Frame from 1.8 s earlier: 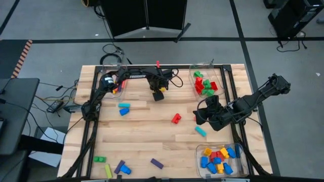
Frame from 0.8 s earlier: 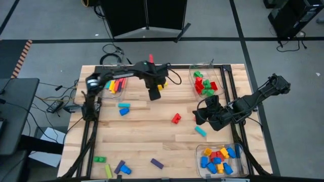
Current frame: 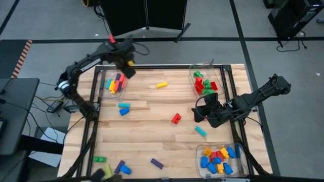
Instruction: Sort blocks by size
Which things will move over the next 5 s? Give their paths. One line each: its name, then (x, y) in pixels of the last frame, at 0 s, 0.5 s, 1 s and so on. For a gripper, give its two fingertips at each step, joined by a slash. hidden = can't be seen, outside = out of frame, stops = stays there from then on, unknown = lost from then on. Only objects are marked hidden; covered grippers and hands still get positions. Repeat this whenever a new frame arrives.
yellow bar block: (130, 63) (125, 70) (121, 77) hidden (123, 85) (123, 85) (123, 85) hidden hidden hidden hidden
robot's left gripper: (124, 68)/(126, 70) (113, 82)/(116, 83) (113, 86)/(116, 88) (113, 85)/(117, 87) (114, 82)/(119, 84) (121, 80)/(126, 83) (136, 83)/(139, 88) (142, 90)/(144, 95) (142, 90)/(145, 96) (145, 90)/(148, 95) (148, 91)/(151, 96)
robot's right gripper: (192, 109)/(196, 108) (192, 109)/(196, 107) (191, 109)/(196, 107) (192, 109)/(196, 107) (192, 109)/(196, 107) (192, 109)/(196, 107) (191, 110)/(195, 107) (196, 111)/(201, 107) (209, 118)/(217, 110) (211, 116)/(219, 107) (209, 114)/(218, 107)

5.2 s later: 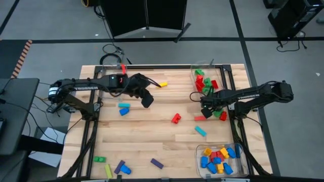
green toy brick: (218, 112) (220, 118) (220, 118) (220, 118) hidden (221, 118) (222, 117) (223, 118) (222, 119) (222, 119) (219, 119)
red toy brick: (223, 116) (226, 120) (226, 120) (226, 120) (226, 120) (227, 121) stops
robot's right gripper: (210, 113)/(219, 108) (208, 115)/(217, 108) (210, 115)/(219, 108) (217, 126)/(218, 114) (224, 125)/(221, 113) (220, 125)/(218, 116) (220, 123)/(219, 120) (217, 123)/(216, 120) (217, 126)/(216, 115) (223, 126)/(223, 114) (225, 126)/(224, 117)

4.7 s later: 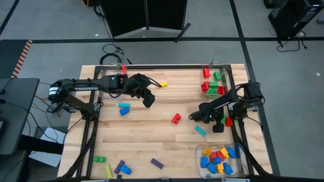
green toy brick: (222, 119) (217, 118) (213, 117) (213, 97) (214, 76) (211, 78) (209, 78) stops
robot's left gripper: (151, 92)/(154, 96) (151, 92)/(155, 97) (152, 92)/(155, 96) (155, 90)/(159, 94) (156, 88)/(159, 93) (156, 90)/(159, 95) (156, 91)/(159, 96) (156, 91)/(159, 96) (156, 92)/(159, 98) (156, 97)/(158, 104) (156, 101)/(157, 107)
robot's right gripper: (224, 127)/(224, 116) (224, 126)/(224, 117) (215, 126)/(215, 116) (203, 109)/(207, 99) (208, 78)/(218, 74) (207, 83)/(216, 81) (208, 86)/(218, 83) (207, 85)/(218, 82) (210, 82)/(220, 78) (213, 80)/(224, 77) (204, 97)/(209, 92)

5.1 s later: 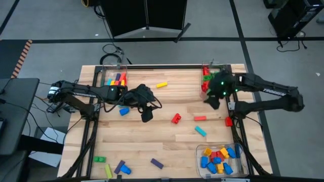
red arch brick: (176, 118) (176, 118) (176, 118) (176, 118) (176, 118) (176, 118) (176, 119) (177, 115) (188, 101) (204, 81) hidden
robot's left gripper: (156, 101)/(157, 107) (156, 101)/(158, 107) (154, 104)/(156, 110) (152, 118)/(153, 125) (153, 126)/(154, 134) (153, 128)/(154, 135) (155, 128)/(156, 135) (155, 128)/(156, 135) (155, 127)/(156, 134) (155, 124)/(157, 131) (156, 120)/(157, 128)
robot's right gripper: (204, 102)/(207, 95) (200, 117)/(201, 108) (182, 127)/(180, 118) (179, 135)/(175, 127) (177, 128)/(175, 118) (178, 123)/(174, 111) (180, 124)/(175, 115) (180, 121)/(178, 116) (185, 101)/(187, 96) (209, 78)/(214, 77) (210, 87)/(215, 86)

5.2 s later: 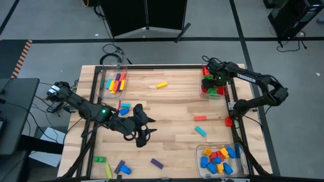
robot's left gripper: (156, 121)/(157, 129) (153, 122)/(154, 130) (152, 119)/(153, 126) (154, 138)/(153, 144) (162, 154)/(160, 160) (160, 162)/(158, 168) (159, 160)/(157, 166) (159, 160)/(158, 166) (159, 162)/(158, 164) (159, 145)/(159, 146) (151, 119)/(150, 121)
robot's right gripper: (211, 87)/(217, 86) (209, 83)/(218, 82) (202, 77)/(208, 73) (200, 86)/(204, 81) (201, 89)/(205, 83) (201, 89)/(205, 82) (201, 88)/(205, 82) (202, 89)/(206, 83) (202, 89)/(206, 83) stops

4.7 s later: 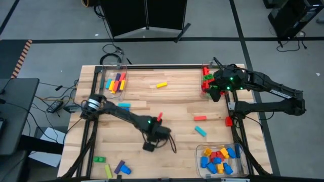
robot's left gripper: (156, 136)/(155, 138) (144, 104)/(144, 105) (121, 75)/(122, 75) (114, 74)/(115, 75) (115, 78)/(117, 79) (115, 76)/(118, 77) (113, 70)/(118, 73) (112, 70)/(119, 74) (127, 77)/(133, 83) (129, 92)/(135, 99) (129, 103)/(134, 111)
robot's right gripper: (204, 91)/(208, 85) (203, 90)/(207, 84) (203, 90)/(206, 83) (203, 91)/(205, 82) (200, 92)/(202, 84) (197, 89)/(199, 81) stops

